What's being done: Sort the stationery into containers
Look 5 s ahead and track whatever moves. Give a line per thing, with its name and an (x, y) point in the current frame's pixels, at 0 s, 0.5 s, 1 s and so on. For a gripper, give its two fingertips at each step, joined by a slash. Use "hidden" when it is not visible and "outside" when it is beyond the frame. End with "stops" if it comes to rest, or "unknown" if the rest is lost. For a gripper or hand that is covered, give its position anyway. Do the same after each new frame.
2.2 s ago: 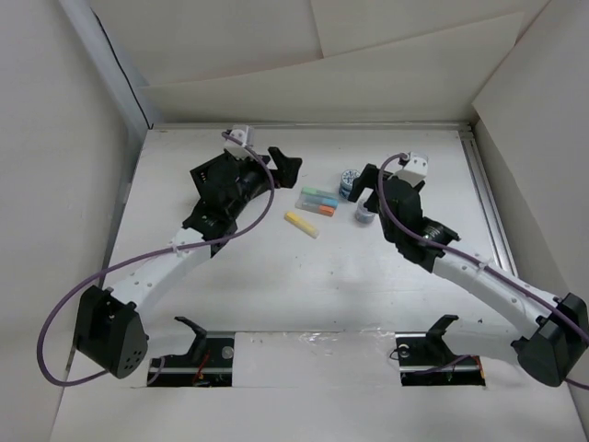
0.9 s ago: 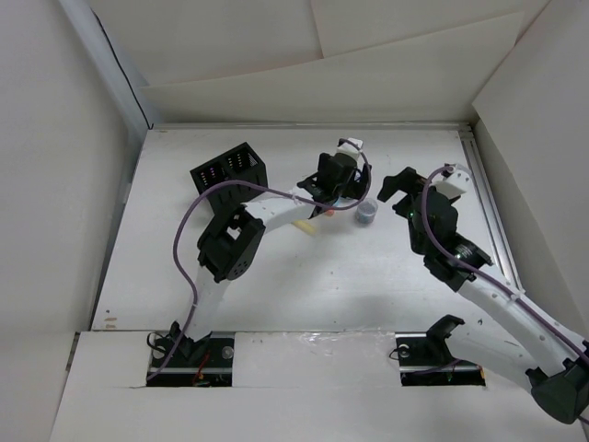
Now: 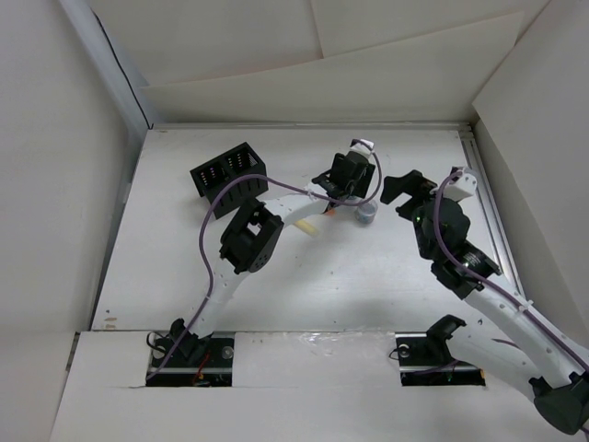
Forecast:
robot's left gripper: (344, 178)/(362, 185) (336, 167)/(355, 171) (268, 131)/(289, 127) (236, 145)/(256, 136) (229, 155)/(248, 146) (229, 161)/(251, 152) (247, 153)/(265, 147) (342, 206)/(369, 218) (355, 201)/(381, 213) (357, 210)/(372, 217) (334, 167)/(352, 170)
robot's right gripper: (388, 177)/(417, 190) (390, 177)/(418, 190) (386, 179)/(414, 191) (378, 181)/(407, 192) (375, 183)/(404, 193) (373, 183)/(402, 193) (384, 186)/(393, 190) (395, 177)/(422, 190) stops

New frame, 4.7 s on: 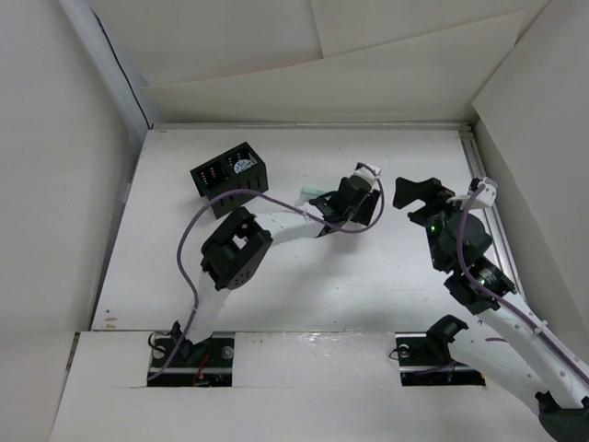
robot's left gripper: (353, 204)/(369, 211) (281, 151)/(299, 147) (236, 154)/(252, 147) (230, 158)/(246, 150) (229, 160)/(251, 150) (236, 165)/(252, 158) (254, 193)/(269, 188) (260, 206)/(273, 201) (253, 206)/(266, 201) (251, 206)/(264, 201) (253, 211)/(268, 205)
robot's right gripper: (400, 177)/(426, 190) (392, 179)/(419, 191) (379, 184)/(406, 194) (375, 185)/(402, 194) (370, 187)/(398, 195) (360, 193)/(360, 193) (314, 216)/(336, 213) (304, 226)/(322, 221) (299, 231)/(314, 226) (303, 232)/(313, 229) (305, 231)/(312, 229)

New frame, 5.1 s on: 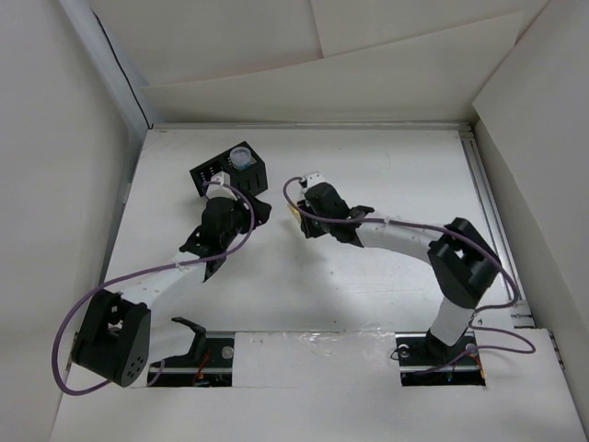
yellow highlighter: (299, 219) (292, 210) (289, 216) (284, 212) (276, 202) hidden hidden hidden hidden hidden hidden
robot's left gripper: (254, 212)/(269, 206) (271, 213)/(287, 206) (280, 210)/(287, 206) (284, 207)/(289, 205) (272, 193)/(276, 191) (220, 148)/(225, 144) (192, 159)/(197, 155) (190, 161)/(200, 153) (212, 168)/(221, 160) (253, 200)/(262, 195) (259, 199)/(268, 195)
robot's right gripper: (303, 227)/(310, 224) (297, 226)/(304, 223) (292, 230)/(298, 226) (292, 232)/(298, 228) (293, 223)/(311, 213) (303, 219)/(323, 210) (305, 216)/(325, 208) (306, 217)/(327, 211) (327, 216)/(327, 216) (321, 211)/(341, 210) (314, 212)/(337, 209)

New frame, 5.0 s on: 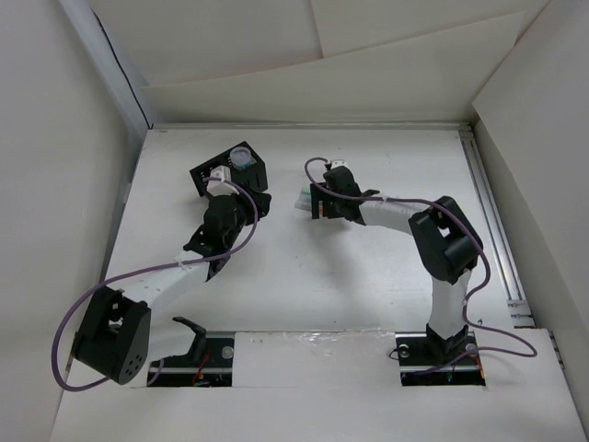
orange highlighter: (315, 208) (307, 209) (301, 211) (301, 212) (293, 202) (289, 208) (291, 209) (256, 169) (207, 163) (209, 171) hidden
robot's left gripper: (260, 199)/(268, 195) (256, 199)/(265, 195) (255, 201)/(263, 197) (254, 201)/(262, 197) (264, 205)/(278, 198) (278, 203)/(289, 197) (284, 196)/(288, 194) (244, 160)/(248, 158) (184, 151)/(187, 147) (190, 162)/(193, 159) (192, 171)/(204, 160)
robot's right gripper: (314, 212)/(337, 209) (308, 219)/(322, 216) (306, 217)/(320, 214) (307, 219)/(313, 217) (299, 212)/(305, 210) (297, 222)/(303, 220) (296, 221)/(302, 218) (297, 216)/(312, 208) (301, 216)/(317, 209) (302, 214)/(318, 208) (306, 210)/(325, 204)

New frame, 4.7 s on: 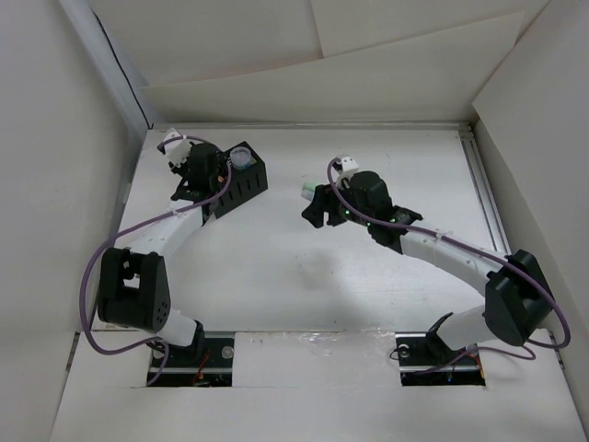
blue highlighter: (318, 200) (318, 200) (318, 200) (318, 200) (312, 201) (306, 202) (301, 196) (294, 198) (288, 209) (279, 205) (245, 188)
robot's left gripper: (194, 166)/(201, 159) (203, 162)/(214, 152) (257, 187)/(268, 182) (264, 195)/(274, 191) (265, 195)/(276, 191) (261, 197)/(271, 192) (254, 199)/(266, 193) (267, 201)/(283, 193) (277, 197)/(285, 193) (276, 190)/(280, 188) (238, 159)/(242, 156)
robot's right gripper: (302, 213)/(320, 207) (323, 206)/(324, 206) (325, 209)/(346, 209) (320, 208)/(342, 207) (317, 208)/(331, 206) (311, 211)/(320, 209) (308, 217)/(315, 216) (296, 212)/(303, 210) (290, 221)/(295, 218) (285, 222)/(297, 216) (292, 213)/(309, 205)

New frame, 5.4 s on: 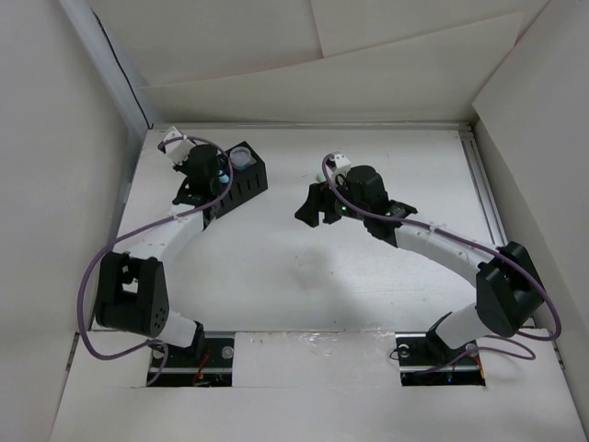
green highlighter: (331, 186) (331, 186) (331, 186) (333, 187) (332, 192) (315, 195) (301, 206) (298, 208) hidden hidden hidden
robot's left gripper: (200, 156)/(204, 153) (195, 154)/(199, 151) (191, 160)/(206, 148) (205, 170)/(220, 157) (240, 187)/(254, 179) (268, 190)/(281, 185) (287, 194)/(299, 190) (296, 189)/(300, 187) (247, 155)/(251, 152) (189, 140)/(193, 136) (185, 149)/(189, 145)
robot's right gripper: (295, 214)/(313, 207) (301, 211)/(319, 205) (315, 197)/(340, 196) (327, 193)/(348, 193) (334, 200)/(341, 199) (317, 203)/(323, 202) (302, 216)/(307, 214) (299, 217)/(307, 214) (305, 210)/(322, 203) stops

